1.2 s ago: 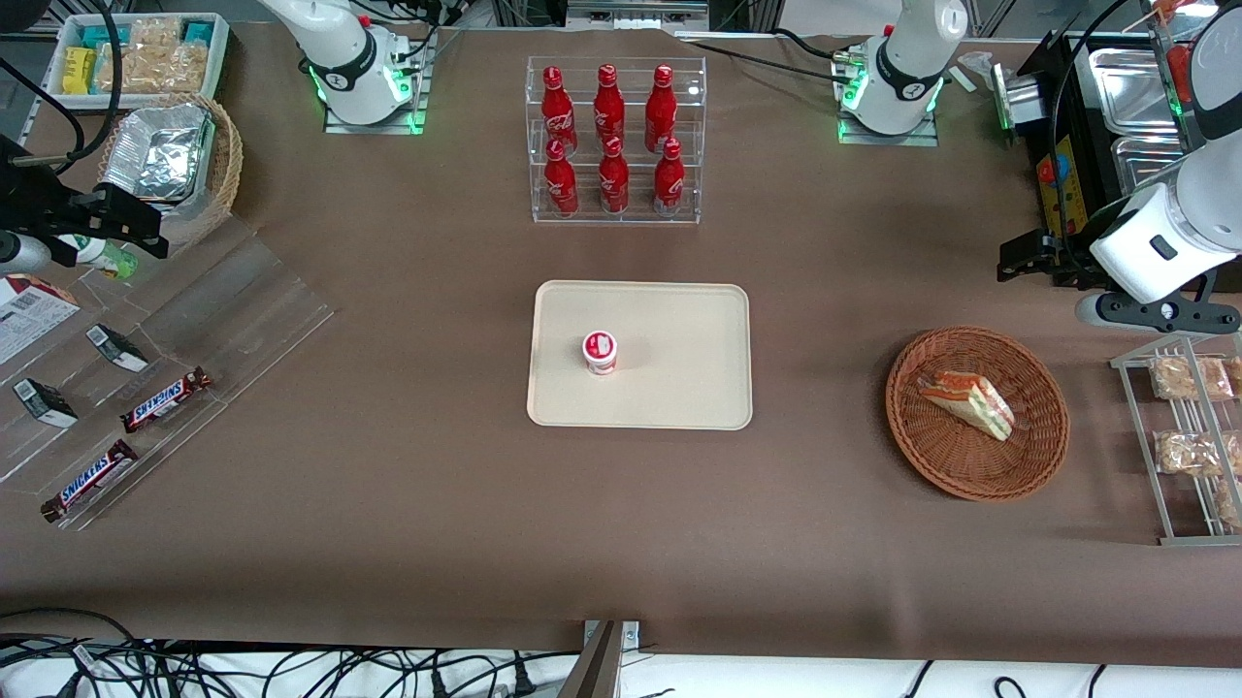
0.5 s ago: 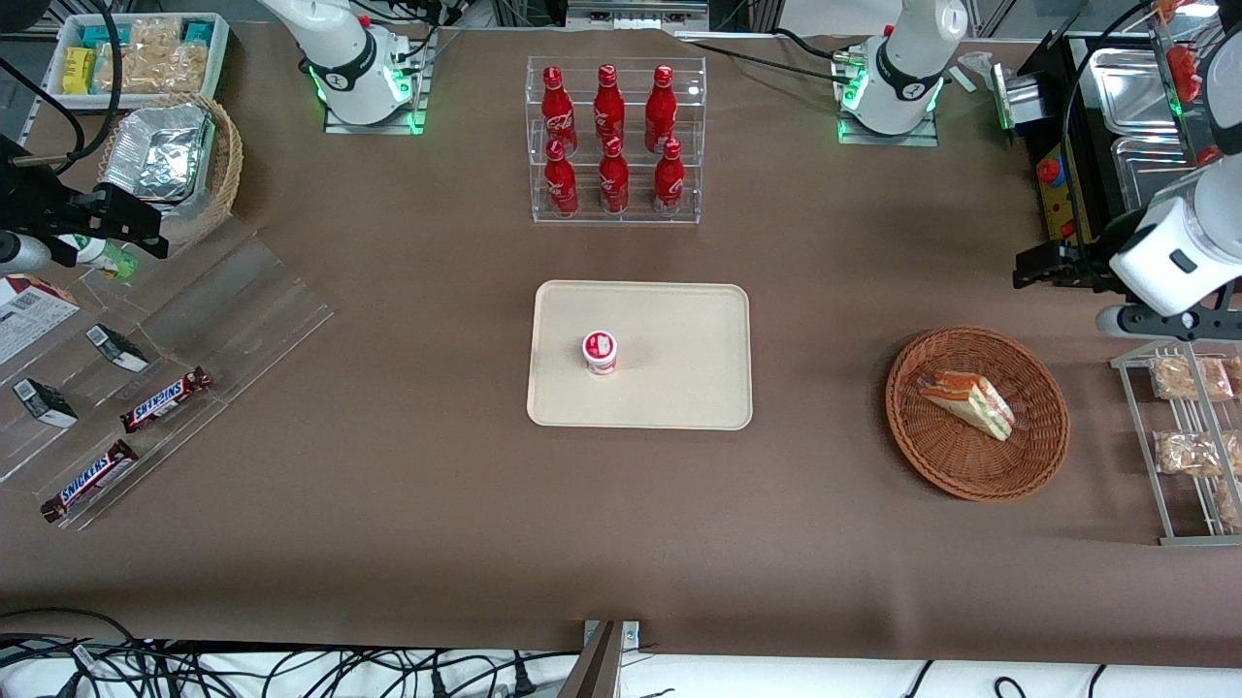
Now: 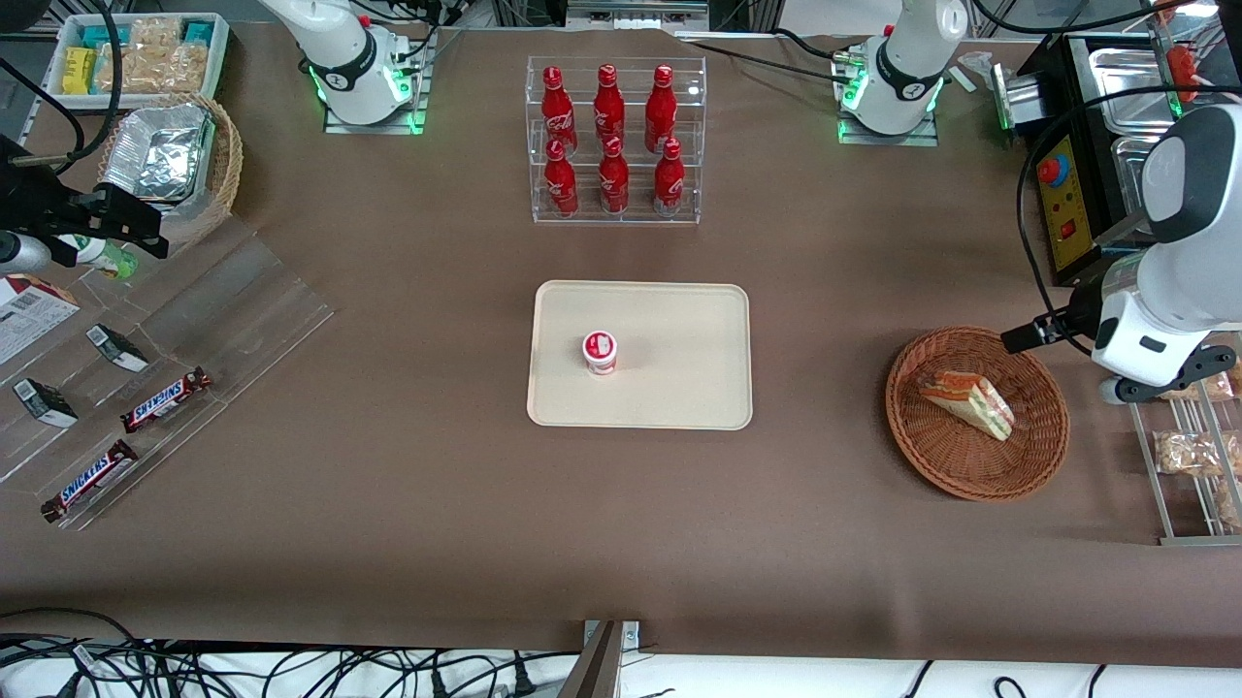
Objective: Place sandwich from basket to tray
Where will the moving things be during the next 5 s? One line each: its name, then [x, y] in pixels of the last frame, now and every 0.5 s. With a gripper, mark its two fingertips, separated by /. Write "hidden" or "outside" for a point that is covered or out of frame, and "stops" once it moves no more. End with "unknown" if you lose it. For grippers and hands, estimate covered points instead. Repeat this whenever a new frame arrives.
wrapped triangular sandwich: [970, 403] [970, 403] [970, 403] [970, 403] [970, 403] [974, 404] [950, 397] [907, 385] [841, 371] [761, 357] [692, 345]
gripper: [1007, 343]/[1069, 319] [994, 375]/[1037, 337] [971, 393]/[1003, 352] [964, 413]/[992, 371] [960, 420]/[985, 382] [966, 410]/[977, 395] [979, 394]/[986, 386] [907, 378]/[917, 372] [816, 353]/[828, 350] [731, 325]/[743, 326] [688, 325]/[698, 326]

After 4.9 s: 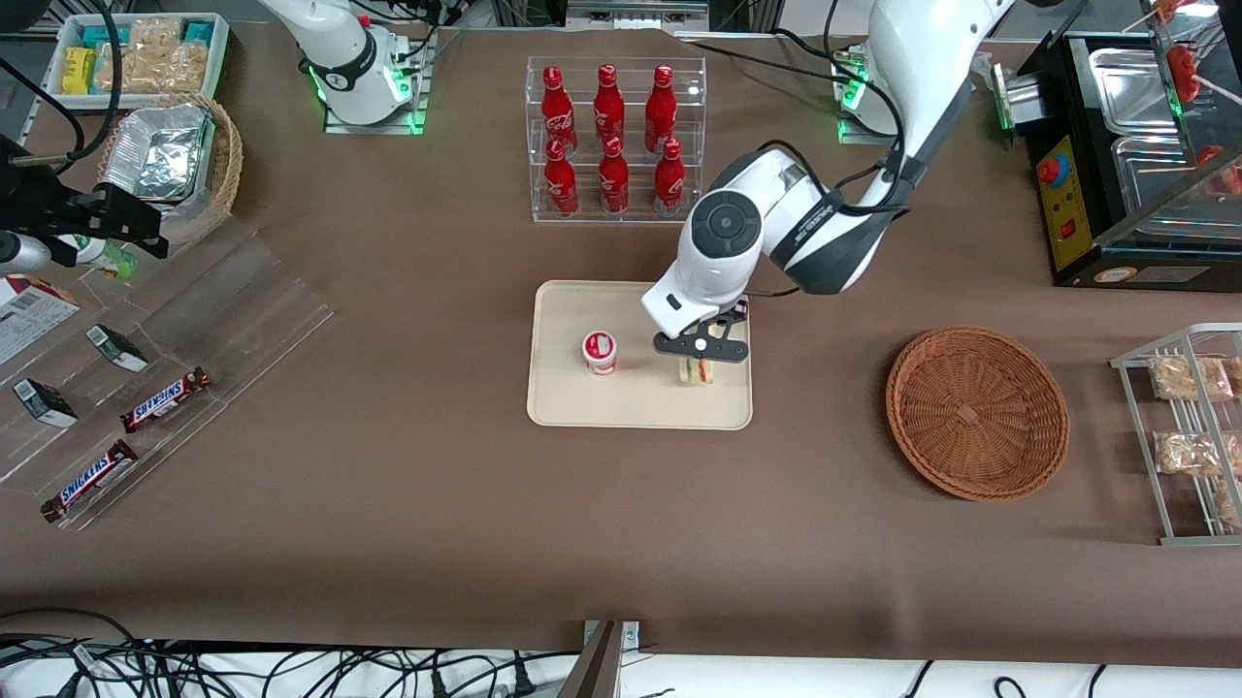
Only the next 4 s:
gripper: [690, 324]/[701, 325] [687, 334]/[697, 336] [679, 333]/[695, 335] [668, 340]/[720, 343] [743, 378]/[803, 363] [848, 397]/[911, 374] [914, 381]/[983, 364] [979, 317]/[1055, 313] [1007, 252]/[1087, 260]

